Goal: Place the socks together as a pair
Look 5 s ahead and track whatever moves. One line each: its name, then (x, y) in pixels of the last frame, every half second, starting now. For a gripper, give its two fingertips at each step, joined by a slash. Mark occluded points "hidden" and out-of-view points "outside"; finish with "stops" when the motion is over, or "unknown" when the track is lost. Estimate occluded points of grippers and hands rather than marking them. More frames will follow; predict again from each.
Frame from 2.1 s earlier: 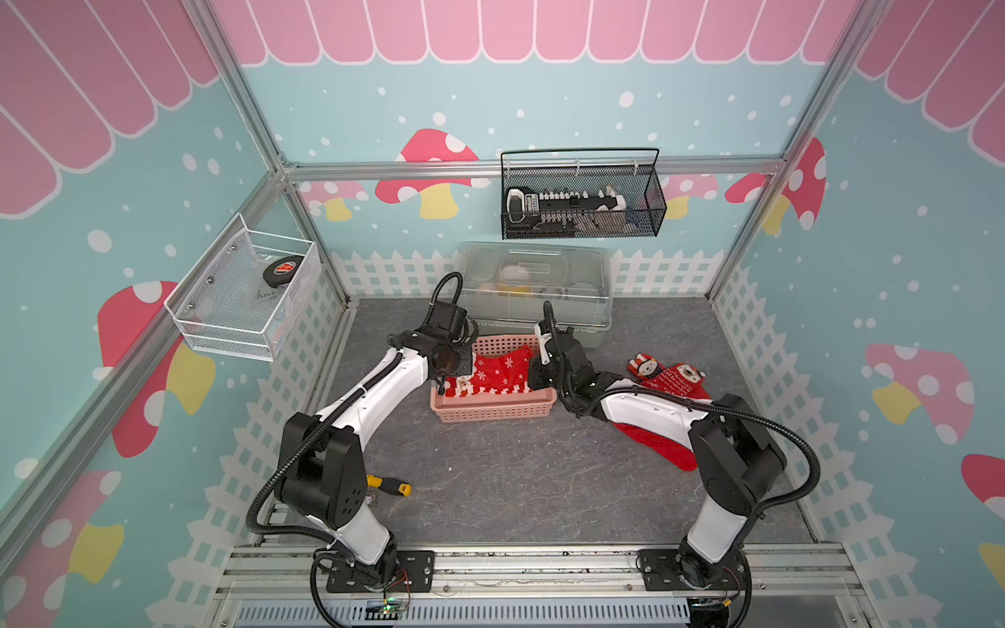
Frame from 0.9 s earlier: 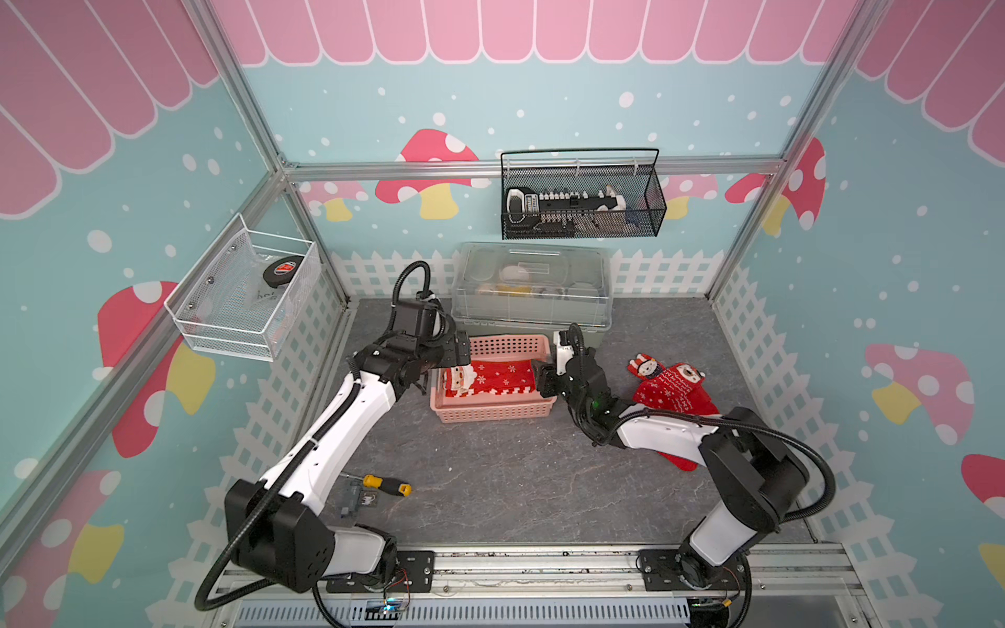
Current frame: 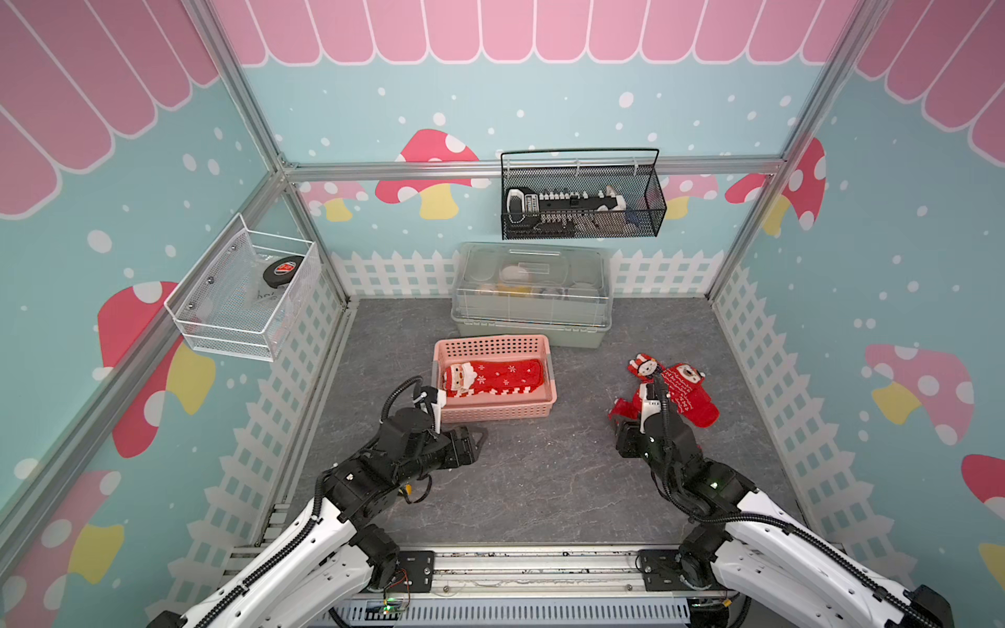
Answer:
plain red snowman sock: (652, 438) (652, 438) (652, 438) (652, 438) (652, 438) (622, 427) (593, 416) (582, 413) (560, 422) (537, 435) (530, 442)
left gripper: (474, 457)/(468, 438) (479, 480)/(474, 462) (488, 479)/(485, 462) (493, 482)/(490, 465) (498, 480)/(495, 463) (496, 474)/(499, 452) (503, 476)/(512, 449) (502, 464)/(517, 431) (516, 452)/(491, 409) (509, 456)/(502, 415) (512, 458)/(512, 421)
right gripper: (616, 425)/(619, 447) (606, 427)/(608, 449) (592, 408)/(595, 429) (593, 407)/(597, 424) (597, 411)/(598, 418) (606, 408)/(608, 414) (600, 405)/(601, 409) (588, 404)/(589, 409) (567, 409)/(568, 414) (543, 420)/(544, 424) (532, 427)/(534, 432)

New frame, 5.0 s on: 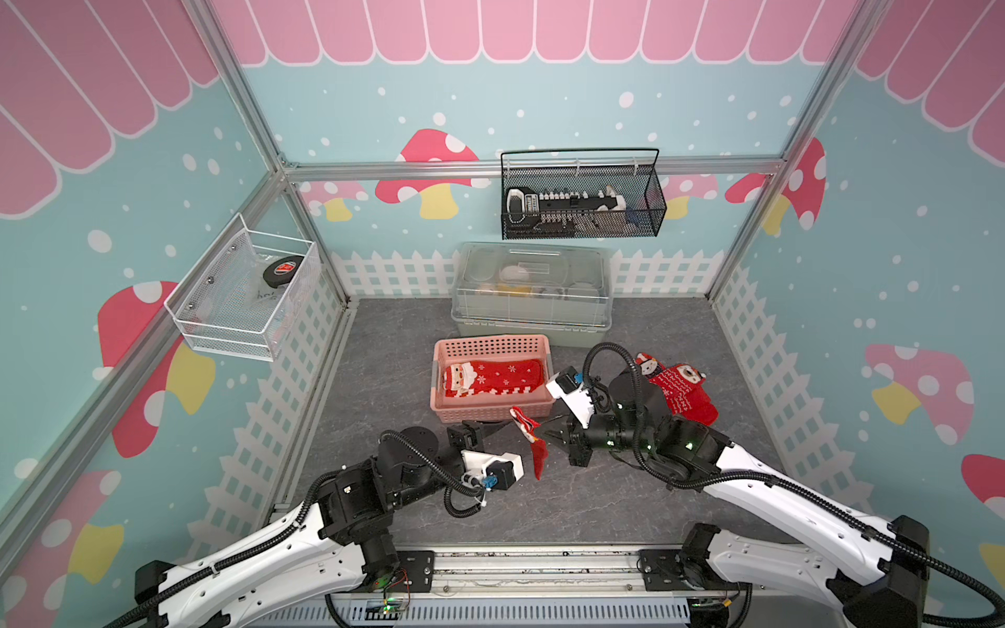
plain red snowman sock: (531, 441) (525, 447) (521, 450) (521, 450) (521, 453) (521, 443) (522, 436) (509, 459) (500, 471) stops
left gripper: (512, 458)/(512, 421) (516, 451)/(513, 427) (518, 443)/(513, 432) (517, 439)/(513, 432) (517, 435)/(513, 430) (512, 428)/(508, 424) (525, 440)/(522, 434) (502, 471)/(499, 464) (471, 487)/(468, 471) (473, 494)/(470, 479) (477, 496)/(474, 485)
right gripper: (532, 427)/(534, 432) (528, 433)/(529, 437) (524, 434)/(526, 442) (524, 430)/(528, 444) (536, 427)/(543, 446) (566, 420)/(578, 446) (584, 421)/(600, 452) (586, 426)/(601, 458) (573, 434)/(586, 462) (551, 449)/(559, 471) (541, 451)/(547, 470)

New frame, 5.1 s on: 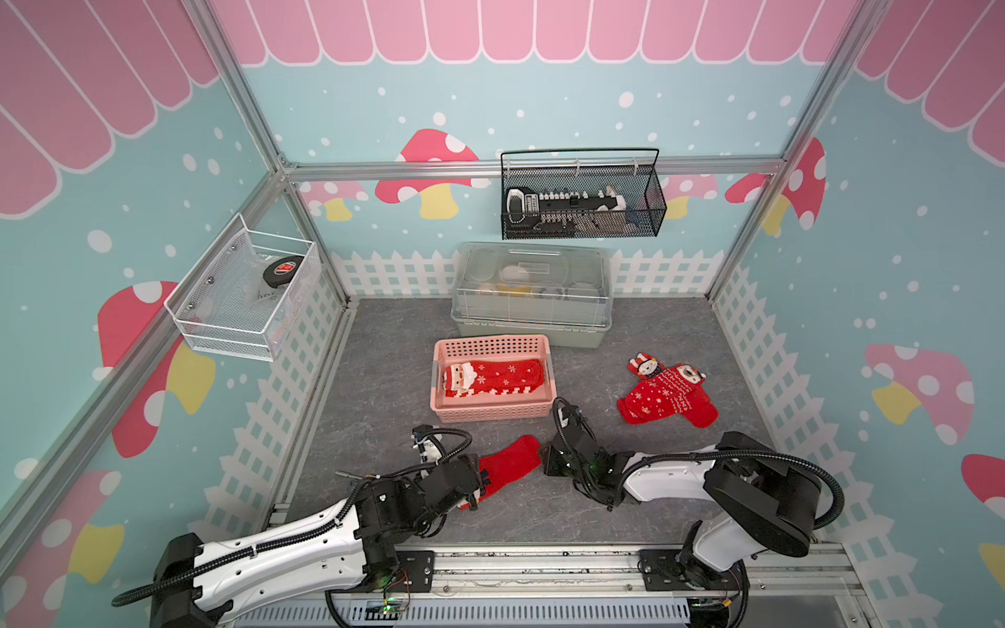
plain red snowman sock: (499, 471) (499, 471) (542, 468) stops
plain red snowman sock: (674, 391) (674, 391) (674, 391) (674, 391) (674, 391) (674, 391) (674, 391) (677, 392) (642, 353) (653, 356) (637, 407)
red snowflake bear sock: (659, 396) (659, 396) (659, 396) (659, 396) (659, 396) (659, 396) (659, 396) (663, 400) (625, 366) (620, 407) (620, 407)
red snowflake patterned sock: hidden hidden hidden hidden hidden hidden hidden (666, 400) (622, 361) (647, 416) (647, 416)
left gripper: (477, 496)/(474, 485) (479, 496)/(476, 485) (488, 493)/(488, 468) (488, 493)/(488, 468) (481, 496)/(482, 469) (476, 494)/(478, 466) (472, 490)/(475, 462) (473, 490)/(476, 462) (476, 484)/(479, 455) (480, 479)/(484, 451) (493, 480)/(495, 452)
right gripper: (540, 451)/(545, 468) (540, 457)/(542, 463) (589, 463)/(590, 476) (603, 397)/(605, 422) (625, 363)/(631, 380) (630, 360)/(637, 371) (631, 363)/(637, 371) (634, 364)/(638, 369) (647, 334)/(649, 341) (652, 334)/(653, 341) (634, 384)/(636, 390)

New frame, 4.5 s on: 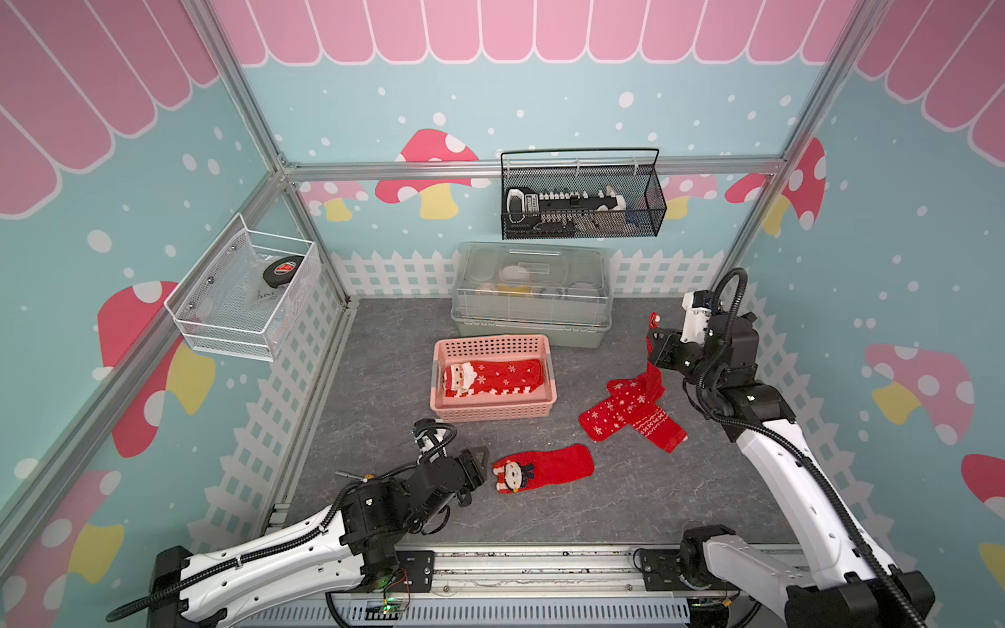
plain red snowman sock: (653, 356) (637, 407) (617, 456) (563, 471) (556, 475) (559, 474) (559, 474) (559, 474) (554, 465) (543, 458) (543, 460)
left gripper: (480, 479)/(484, 451) (493, 480)/(495, 452) (502, 480)/(502, 454) (497, 480)/(499, 454) (504, 491)/(505, 469) (519, 499)/(517, 484) (522, 495)/(520, 486) (523, 491)/(521, 487) (513, 482)/(512, 477) (498, 476)/(496, 469) (504, 479)/(502, 473)
right gripper: (652, 334)/(653, 341) (634, 384)/(636, 390) (603, 432)/(605, 437) (558, 458)/(560, 467) (590, 463)/(593, 478) (605, 467)/(608, 483) (605, 469)/(608, 481) (606, 473)/(608, 479) (603, 458)/(605, 465) (592, 447)/(594, 454) (587, 449)/(589, 455)

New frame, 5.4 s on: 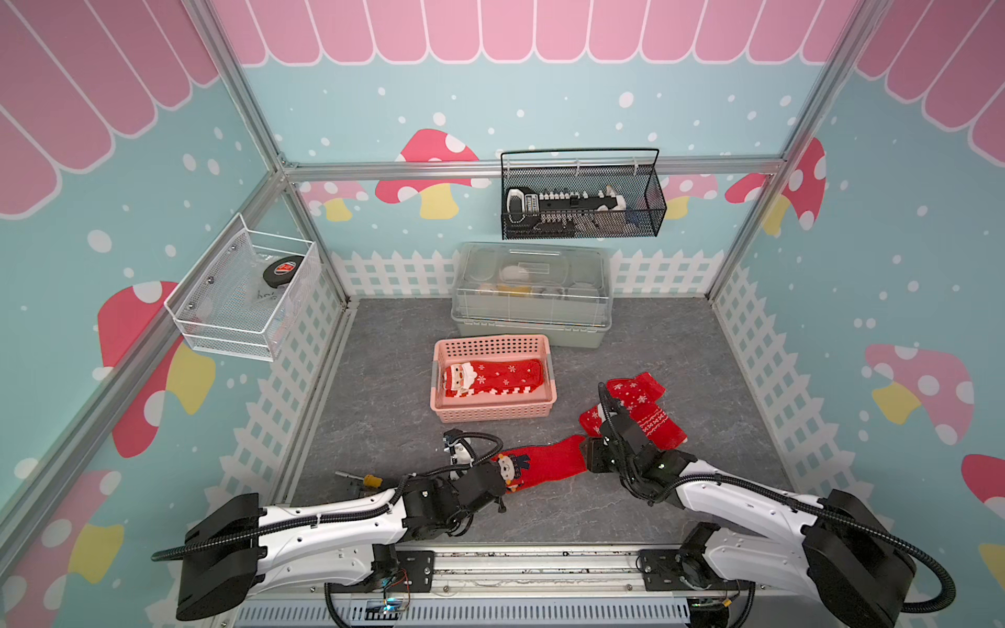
plain red snowman sock: (542, 468) (542, 468) (542, 466) (531, 452) (515, 384) (502, 349) (498, 361) (494, 369) stops
plain red snowman sock: (543, 463) (542, 463) (542, 463) (531, 451) (515, 382) (502, 345) (498, 358) (494, 366) stops
left gripper: (502, 485)/(499, 469) (507, 487)/(502, 469) (512, 479)/(510, 473) (487, 466)/(485, 460) (471, 397)/(470, 390) (459, 356)/(458, 349) (456, 362)/(457, 357) (458, 369)/(465, 360) (468, 396)/(475, 381) (485, 437)/(484, 417) (495, 471)/(493, 452)
right gripper: (583, 444)/(587, 463) (578, 447)/(583, 465) (581, 455)/(583, 462) (579, 436)/(581, 443) (564, 375)/(565, 381) (547, 344)/(549, 350) (534, 358)/(535, 364) (522, 359)/(525, 373) (539, 365)/(544, 386) (578, 378)/(582, 403) (585, 415)/(589, 436)

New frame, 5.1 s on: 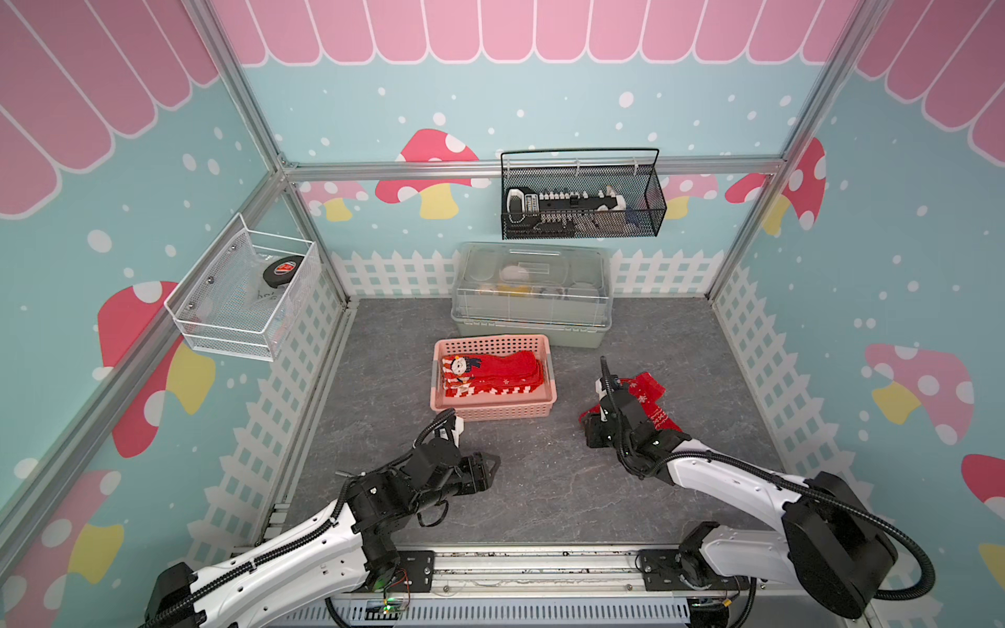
red snowflake bear sock: (620, 407) (620, 407) (620, 405) (611, 397) (599, 385) (530, 434) (558, 463) (567, 465) (571, 465) (575, 465) (566, 465)
red snowflake patterned sock: (647, 416) (647, 416) (647, 416) (626, 418) (596, 420) stops
left gripper: (496, 476)/(495, 457) (493, 479)/(490, 462) (494, 480)/(491, 463) (493, 478)/(490, 460) (490, 475)/(489, 456) (480, 470)/(480, 449) (480, 469)/(480, 449) (500, 471)/(499, 455) (521, 473)/(519, 461) (532, 474)/(529, 463) (521, 474)/(517, 463)
right gripper: (586, 421)/(589, 441) (576, 419)/(579, 438) (580, 424)/(582, 433) (589, 406)/(591, 412) (601, 379)/(602, 385) (552, 408)/(554, 415) (604, 455)/(607, 472) (617, 450)/(618, 469) (618, 438)/(620, 459) stops

